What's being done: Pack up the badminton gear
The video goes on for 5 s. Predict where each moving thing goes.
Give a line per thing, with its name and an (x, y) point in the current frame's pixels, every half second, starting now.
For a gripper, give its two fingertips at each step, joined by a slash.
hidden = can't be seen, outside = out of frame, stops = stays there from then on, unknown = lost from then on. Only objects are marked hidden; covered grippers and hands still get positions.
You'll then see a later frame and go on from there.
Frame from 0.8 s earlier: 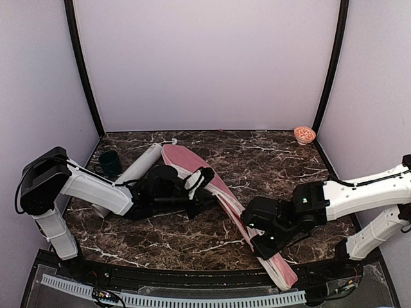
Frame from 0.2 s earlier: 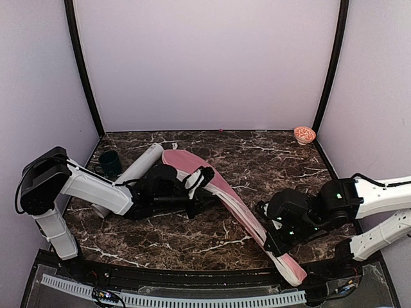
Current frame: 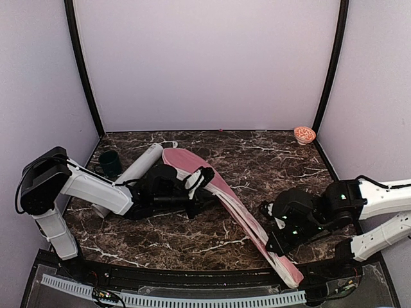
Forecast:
robot's left gripper: (216, 198)/(217, 198) (216, 198)/(216, 198) (216, 199)/(216, 199) (216, 199)/(216, 200) (218, 202)/(219, 202) (219, 203)/(219, 203) (220, 205)/(220, 205) (229, 224)/(229, 224) (219, 205)/(219, 206) (211, 215)/(211, 216) (212, 215)/(212, 215)
robot's right gripper: (267, 248)/(268, 247) (271, 247)/(273, 247) (261, 238)/(270, 233) (244, 226)/(250, 222) (241, 224)/(242, 223) (240, 216)/(247, 212) (239, 218)/(239, 218) (242, 219)/(242, 219) (235, 219)/(237, 219) (217, 183)/(223, 182) (196, 197)/(205, 195)

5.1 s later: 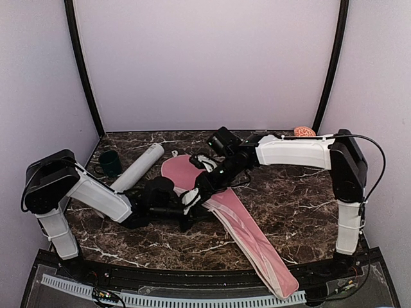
pink racket bag: (223, 211) (223, 214) (230, 213) (237, 203) (238, 194) (235, 184) (197, 171) (201, 178) (208, 180) (211, 178) (211, 188)
robot's left gripper: (212, 215)/(212, 215) (212, 218)/(212, 218) (212, 215)/(212, 216) (217, 223)/(217, 223) (211, 250)/(211, 250) (198, 253)/(198, 253) (152, 211)/(152, 211) (161, 232)/(162, 232) (167, 247)/(167, 247) (157, 256)/(165, 265) (153, 221)/(175, 238)
robot's right gripper: (193, 198)/(202, 195) (189, 206)/(196, 203) (204, 189)/(205, 189) (226, 166)/(227, 166) (239, 151)/(240, 151) (235, 144)/(236, 144) (201, 118)/(202, 118) (221, 149)/(221, 150) (227, 152)/(228, 152) (229, 156)/(230, 157) (230, 166)/(241, 172)

